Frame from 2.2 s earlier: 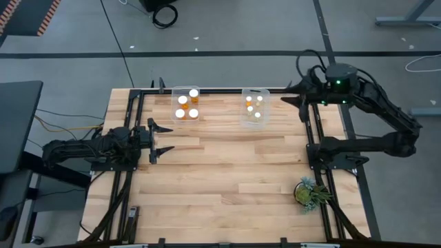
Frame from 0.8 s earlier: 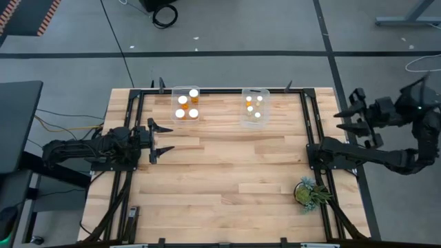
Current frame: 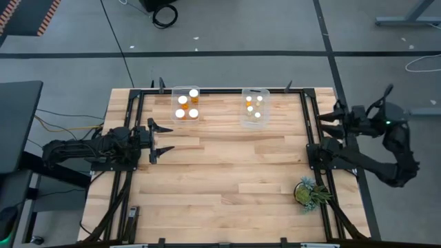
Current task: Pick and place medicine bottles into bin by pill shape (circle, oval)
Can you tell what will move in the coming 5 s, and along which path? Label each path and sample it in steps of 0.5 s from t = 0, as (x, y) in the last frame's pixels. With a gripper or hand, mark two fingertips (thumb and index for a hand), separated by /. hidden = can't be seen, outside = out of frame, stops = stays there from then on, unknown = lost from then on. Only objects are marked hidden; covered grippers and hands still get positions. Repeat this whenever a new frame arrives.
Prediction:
robot's right gripper: (316, 125)/(315, 118) (300, 124)/(299, 117) (286, 124)/(286, 118) (277, 133)/(276, 127) (276, 142)/(276, 136) (274, 149)/(273, 143) (274, 154)/(273, 148) stops

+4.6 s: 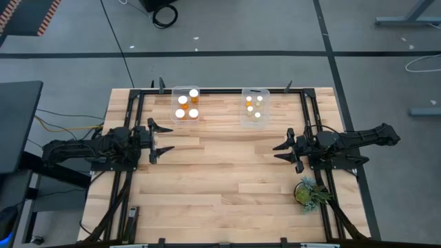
human hand: outside outside outside outside outside outside outside outside (0, 234)/(6, 218) (0, 220)/(4, 206) (0, 221)/(5, 207)

